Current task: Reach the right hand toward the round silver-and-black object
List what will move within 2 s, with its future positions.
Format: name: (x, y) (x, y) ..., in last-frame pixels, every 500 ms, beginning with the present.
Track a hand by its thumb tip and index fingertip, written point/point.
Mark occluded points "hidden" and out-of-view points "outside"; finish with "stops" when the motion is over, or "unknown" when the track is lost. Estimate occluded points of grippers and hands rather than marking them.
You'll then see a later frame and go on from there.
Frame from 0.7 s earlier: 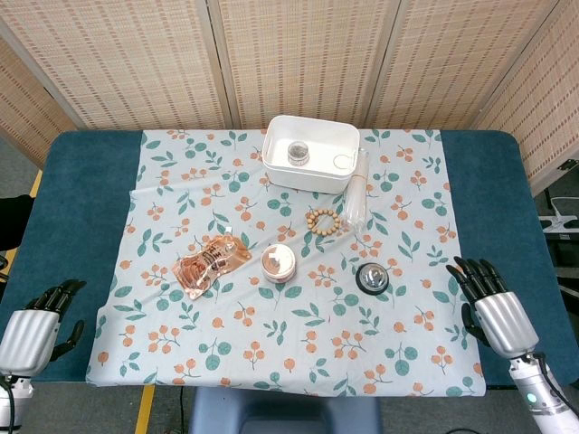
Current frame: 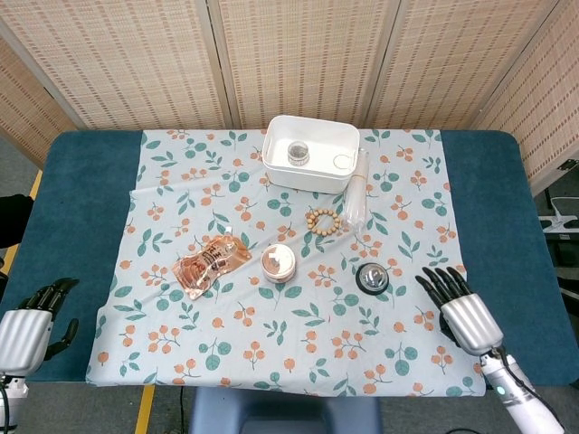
right robot hand: (441, 313)/(417, 278) (408, 297)/(384, 264) (393, 290)/(370, 258) (402, 291)/(379, 258) (425, 292)/(401, 256)

